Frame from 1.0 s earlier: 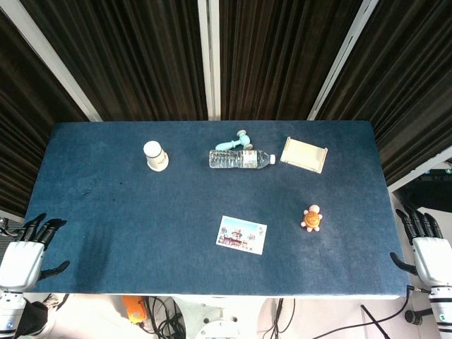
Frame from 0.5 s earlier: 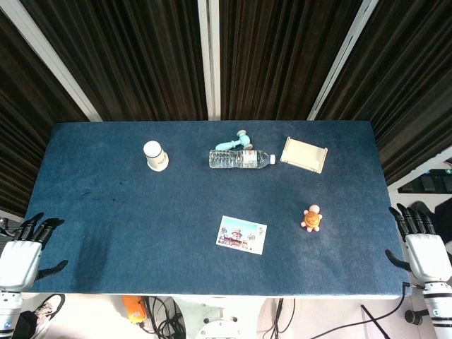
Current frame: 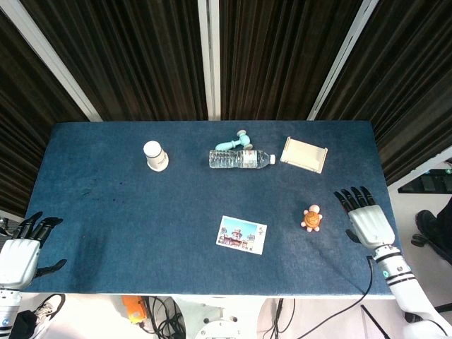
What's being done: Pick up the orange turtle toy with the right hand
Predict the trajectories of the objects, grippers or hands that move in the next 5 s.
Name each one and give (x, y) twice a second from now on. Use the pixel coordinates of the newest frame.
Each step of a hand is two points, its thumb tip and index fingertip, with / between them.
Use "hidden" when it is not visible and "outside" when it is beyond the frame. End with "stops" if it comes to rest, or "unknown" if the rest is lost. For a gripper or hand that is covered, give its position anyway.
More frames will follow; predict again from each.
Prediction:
orange turtle toy: (311, 218) (311, 218) (309, 223) (315, 220) (321, 220) (320, 225) (319, 219) (319, 220) (316, 220) (312, 218) (308, 217)
right robot hand: (347, 230)/(335, 192) (319, 226)/(307, 201) (315, 227)/(307, 210) (321, 225)/(314, 209) (328, 226)/(314, 192) (325, 230)/(319, 213) (323, 224)/(319, 210) (324, 226)/(316, 201) (323, 228)/(312, 195) (318, 224)/(313, 204) (319, 225)/(314, 194)

